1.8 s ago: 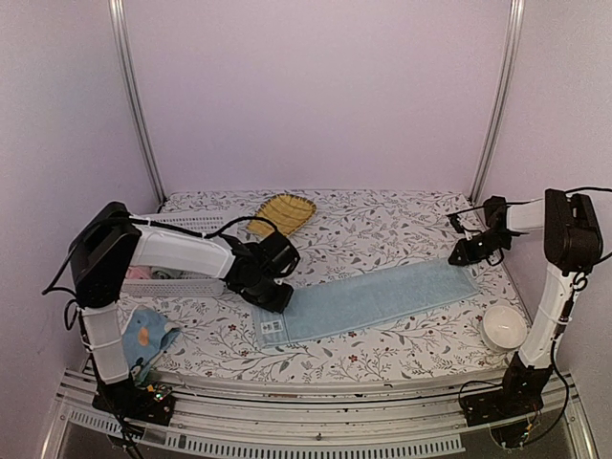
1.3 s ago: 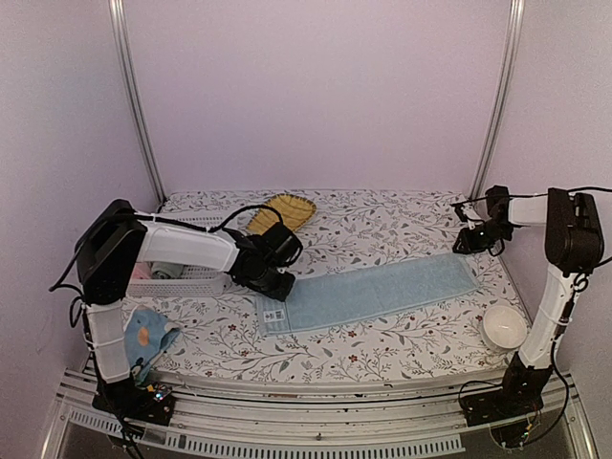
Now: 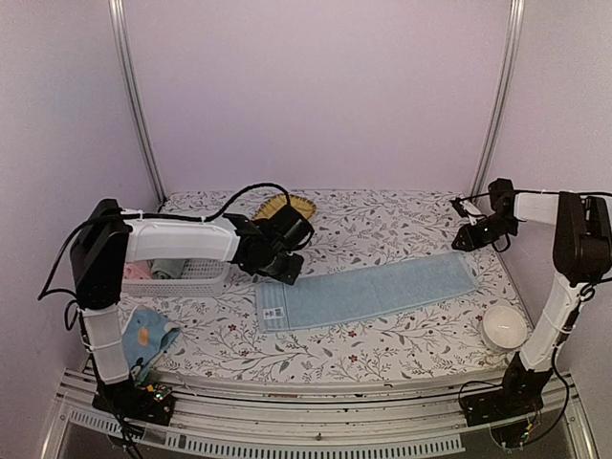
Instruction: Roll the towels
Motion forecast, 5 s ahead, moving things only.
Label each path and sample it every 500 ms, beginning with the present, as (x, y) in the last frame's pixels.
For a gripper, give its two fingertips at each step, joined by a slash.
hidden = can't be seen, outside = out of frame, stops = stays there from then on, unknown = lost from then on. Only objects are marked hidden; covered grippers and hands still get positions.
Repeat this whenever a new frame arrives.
light blue towel: (366, 293) (370, 291) (374, 290) (378, 289) (378, 289) (378, 289) (379, 289) (385, 287) (400, 281) (401, 280) (391, 281)
robot's left gripper: (286, 270)/(286, 270) (297, 306)/(297, 306) (304, 305)/(304, 305) (310, 302)/(310, 302) (309, 305)/(309, 305) stops
robot's right gripper: (454, 246)/(460, 244) (455, 261)/(460, 260) (459, 255)/(464, 254) (468, 247)/(477, 245) (467, 261)/(476, 260) (470, 264)/(477, 262) (472, 261)/(473, 261) (479, 258)/(480, 258) (490, 240)/(491, 240) (489, 237)/(490, 237) (463, 226)/(463, 226)

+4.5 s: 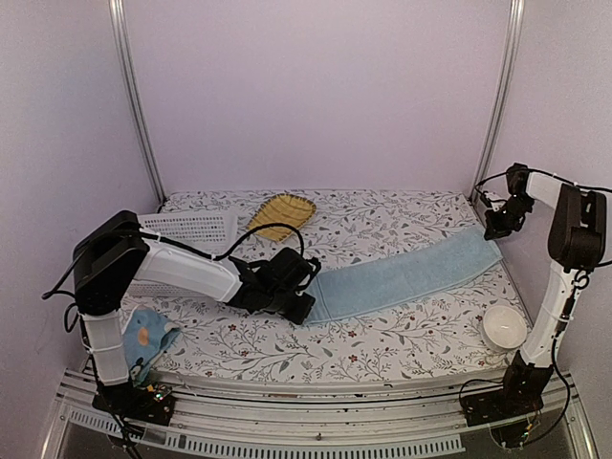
light blue towel: (401, 280) (390, 281) (379, 283) (369, 287) (360, 290) (355, 291) (352, 291) stops
robot's left gripper: (304, 306)/(304, 306) (305, 305)/(305, 305) (305, 305)/(305, 305) (305, 307)/(305, 307) (302, 307)/(302, 307) (303, 306)/(303, 306) (303, 306)/(303, 306) (295, 297)/(295, 297) (292, 316)/(292, 316) (297, 318)/(297, 318) (297, 319)/(297, 319)
robot's right gripper: (488, 237)/(489, 237) (460, 226)/(461, 227) (426, 230)/(427, 230) (395, 250)/(395, 250) (361, 264)/(361, 264) (335, 265)/(336, 265) (324, 266)/(324, 267) (319, 277)/(320, 277) (316, 275)/(317, 276) (305, 279)/(306, 280) (302, 284)/(303, 284)

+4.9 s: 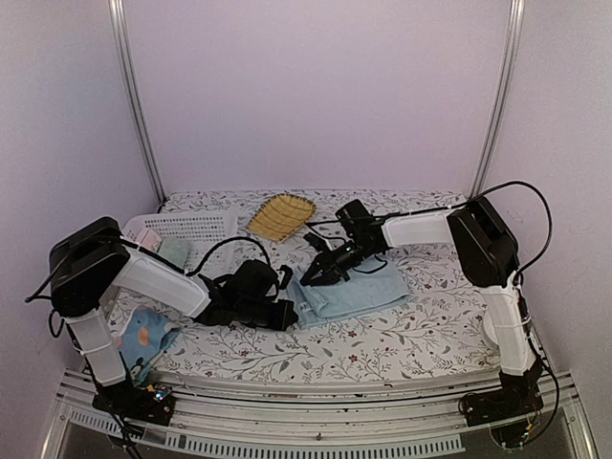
light blue towel: (348, 292) (347, 292) (346, 292) (345, 292) (345, 292) (347, 293) (347, 293) (348, 293) (348, 293) (355, 289) (362, 289)
robot's left gripper: (297, 319)/(297, 319) (296, 319)/(296, 319) (296, 318)/(296, 318) (280, 315)/(280, 315) (315, 290)/(315, 290) (309, 303)/(309, 303) (315, 292)/(315, 292) (319, 296)/(319, 296) (318, 295)/(318, 295) (327, 278)/(327, 278) (322, 270)/(322, 270)
robot's right gripper: (303, 284)/(304, 284) (299, 285)/(301, 286) (296, 294)/(300, 297) (319, 259)/(322, 261) (353, 251)/(355, 251) (378, 273)/(380, 273) (391, 273)/(393, 272) (389, 301)/(390, 299) (401, 318)/(403, 316) (385, 338)/(386, 336) (388, 300)/(388, 299)

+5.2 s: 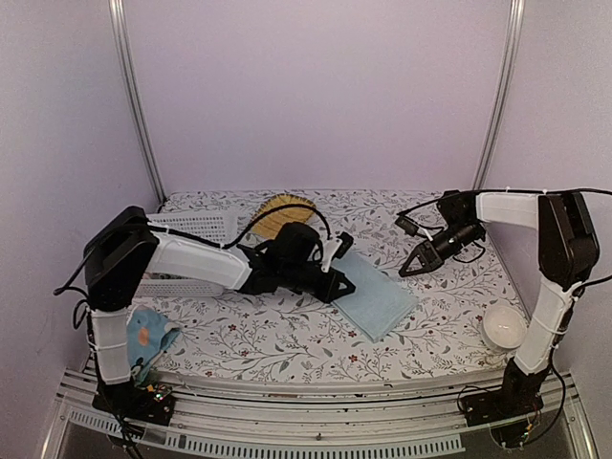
light blue towel: (363, 292) (361, 292) (354, 291) stops
robot's left gripper: (353, 290)/(353, 290) (381, 327)/(381, 327) (339, 323)/(339, 323) (332, 276)/(332, 276) (344, 276)/(344, 276) (331, 260)/(331, 260) (337, 320)/(337, 320) (337, 332)/(337, 332) (336, 321)/(344, 338) (337, 325)/(341, 342) (340, 333)/(341, 337)
robot's right gripper: (400, 275)/(401, 274) (398, 296)/(399, 295) (375, 319)/(376, 318) (393, 285)/(395, 284) (396, 281)/(398, 280) (398, 269)/(399, 268) (378, 314)/(378, 314) (379, 328)/(380, 327) (378, 323)/(379, 322) stops

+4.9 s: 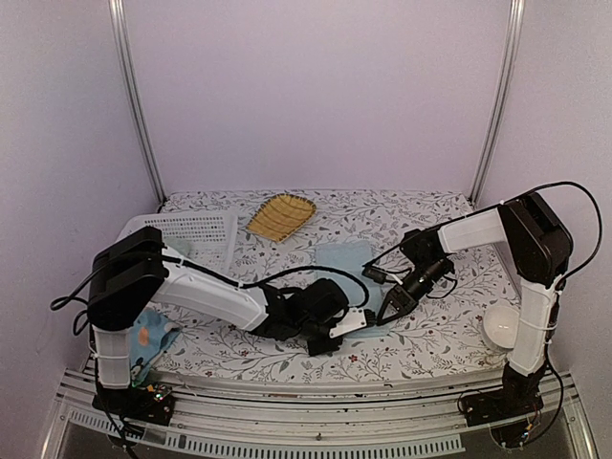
light blue towel: (349, 292) (356, 300) (359, 304) stops
robot's left gripper: (340, 332)/(341, 337) (350, 345)/(350, 345) (357, 348)/(357, 348) (355, 349)/(355, 349) (355, 348)/(355, 348) (344, 346)/(348, 347) (319, 334)/(326, 343) (358, 340)/(360, 349) (352, 339)/(354, 353) (352, 339)/(353, 349) (356, 351)/(356, 352)
robot's right gripper: (378, 322)/(379, 322) (406, 254)/(408, 247) (406, 324)/(405, 315) (382, 352)/(379, 340) (374, 348)/(372, 335) (370, 349)/(369, 347) (365, 337)/(365, 337) (366, 341)/(366, 341) (365, 341)/(365, 340) (366, 340)/(366, 340) (393, 268)/(392, 266)

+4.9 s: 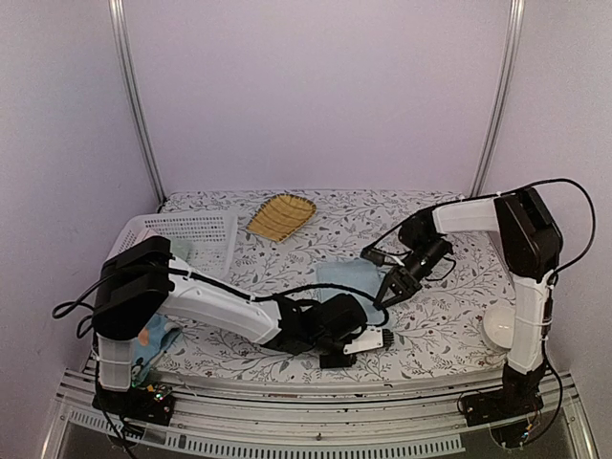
light blue towel: (355, 305) (358, 310) (357, 310) (356, 311) (356, 314) (355, 316) stops
robot's left gripper: (354, 347)/(355, 348) (359, 347)/(359, 347) (357, 344)/(357, 344) (357, 344)/(357, 344) (352, 343)/(355, 344) (309, 322)/(316, 332) (348, 333)/(352, 353) (348, 341)/(349, 357) (351, 355)/(351, 359) stops
robot's right gripper: (378, 307)/(377, 306) (419, 256)/(416, 248) (391, 342)/(388, 329) (375, 353)/(372, 339) (370, 348)/(370, 346) (369, 354)/(369, 353) (367, 349)/(367, 349) (367, 349)/(367, 349) (372, 323)/(371, 321) (400, 252)/(396, 244) (387, 355)/(382, 339)

